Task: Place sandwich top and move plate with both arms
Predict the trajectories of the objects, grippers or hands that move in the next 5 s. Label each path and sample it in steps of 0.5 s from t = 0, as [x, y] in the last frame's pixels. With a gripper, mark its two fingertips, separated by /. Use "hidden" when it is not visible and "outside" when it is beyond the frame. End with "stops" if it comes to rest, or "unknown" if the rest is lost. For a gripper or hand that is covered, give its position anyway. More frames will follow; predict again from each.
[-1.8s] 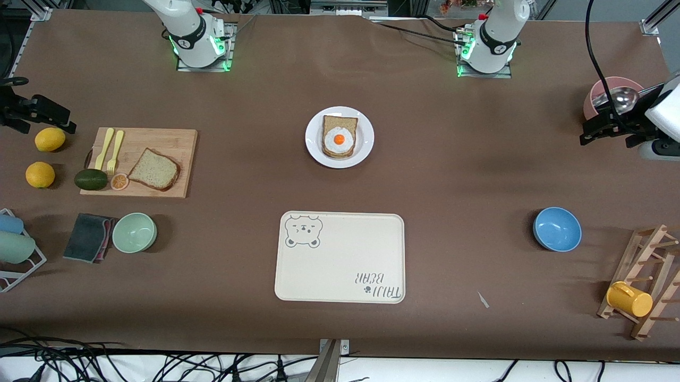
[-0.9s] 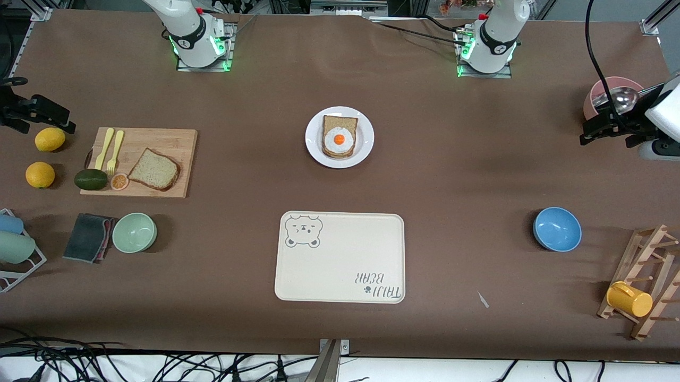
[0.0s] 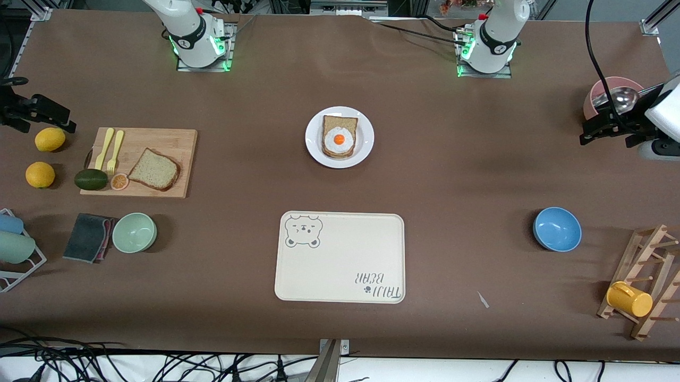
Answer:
robot's right gripper: [30, 128]/[72, 129] [33, 124]/[75, 125] [71, 137]/[111, 137] [132, 164]/[169, 170] [171, 168]/[200, 178] [163, 173]/[188, 182] [163, 171]/[181, 178] [166, 173]/[180, 178] [171, 177]/[174, 178] stops

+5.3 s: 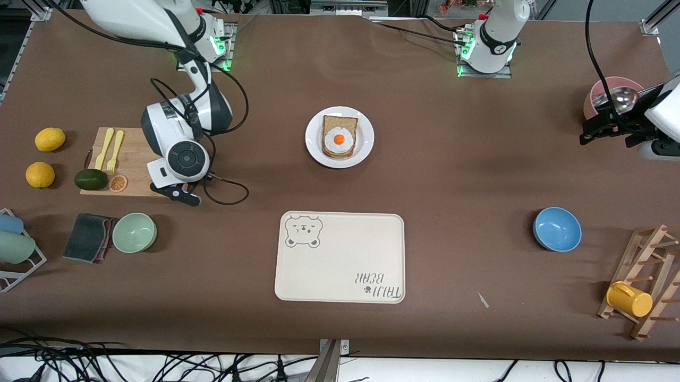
plain bread slice: hidden [242, 129] hidden [314, 117] [335, 125] [337, 129] stops
robot's left gripper: [582, 140]/[625, 143] [582, 140]/[625, 143] [582, 140]/[625, 143] [582, 140]/[625, 143] [582, 140]/[625, 143] [582, 140]/[625, 143] [582, 140]/[625, 143] [582, 140]/[625, 143] [582, 140]/[625, 143] [578, 142]/[620, 145] [560, 146]/[598, 150]
robot's right gripper: [188, 170]/[189, 170] [226, 151]/[227, 152] [286, 128]/[288, 129] [328, 129]/[329, 131] [343, 143]/[343, 145] [338, 147]/[338, 149] [333, 145]/[339, 161] [324, 145]/[333, 173] [294, 153]/[310, 181] [237, 164]/[264, 184] [176, 168]/[211, 178]

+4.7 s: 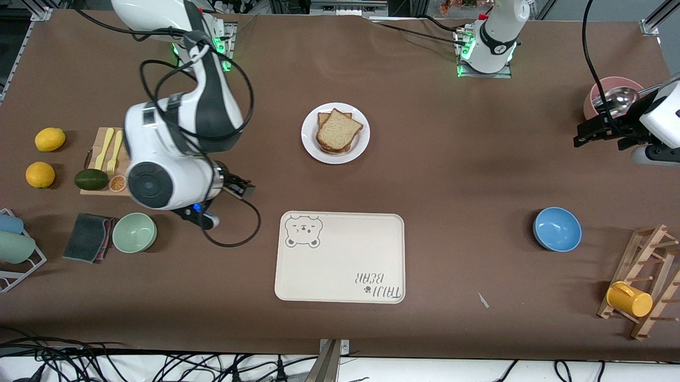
robot's left gripper: [576, 143]/[617, 145] [551, 149]/[586, 153] [510, 159]/[537, 164] [484, 165]/[504, 171] [455, 175]/[473, 183] [433, 178]/[448, 189] [410, 177]/[426, 189] [390, 180]/[405, 189] [378, 176]/[393, 187] [363, 165]/[374, 175] [359, 157]/[370, 167]
robot's right gripper: [216, 166]/[247, 183] [156, 169]/[191, 176] [109, 172]/[146, 175] [83, 163]/[121, 166] [39, 128]/[80, 132] [40, 130]/[83, 130] [35, 131]/[77, 129] [30, 128]/[71, 126] [35, 127]/[77, 126] [40, 126]/[83, 127] [40, 126]/[83, 127]

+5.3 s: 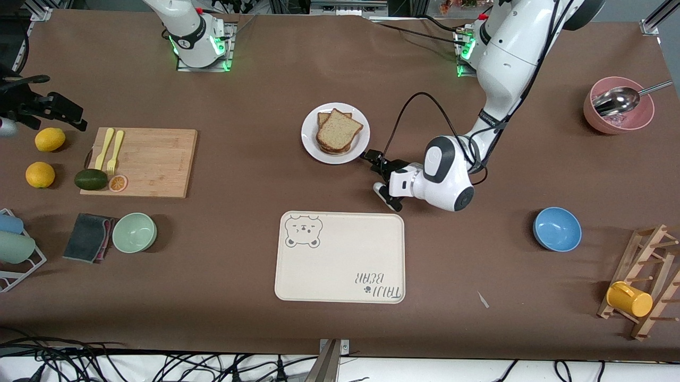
robot's left gripper: [361, 154]/[371, 166] [363, 150]/[370, 159] [360, 146]/[367, 156] [358, 143]/[365, 152] [357, 142]/[363, 150] [356, 141]/[362, 149] [356, 142]/[360, 147] [357, 144]/[359, 146] [357, 143]/[358, 144] [360, 144]/[361, 145] [365, 146]/[366, 147]

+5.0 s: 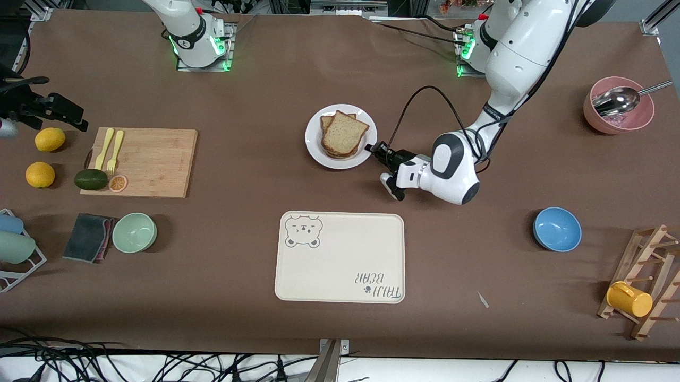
plain bread slice: [344, 134] [345, 152] [339, 176] [337, 200] [337, 223] [341, 239] [341, 245] [343, 253] stops
white round plate: [341, 137] [340, 155] [333, 179] [332, 202] [333, 225] [336, 240] [338, 247] [340, 255] stops
bread slice with fried egg: [340, 136] [338, 154] [331, 177] [329, 200] [330, 222] [333, 237] [334, 244] [337, 252] stops
robot's left gripper: [366, 147]/[366, 147] [368, 164]/[369, 165] [363, 182]/[363, 183] [359, 205]/[360, 205] [364, 224]/[364, 224] [366, 237]/[367, 237] [367, 240]/[368, 240] [369, 248]/[370, 248] [373, 249]/[379, 250] [384, 249]/[395, 251] [453, 223]/[477, 228]

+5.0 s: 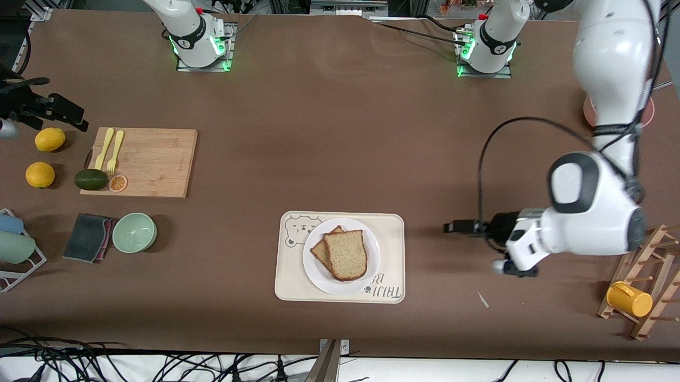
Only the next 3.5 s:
robot's left gripper: [445, 227]/[468, 232] [517, 178]/[549, 183] [566, 153]/[602, 154] [581, 147]/[622, 147] [564, 148]/[605, 149] [573, 151]/[614, 152] [581, 149]/[624, 150] [583, 152]/[627, 153]

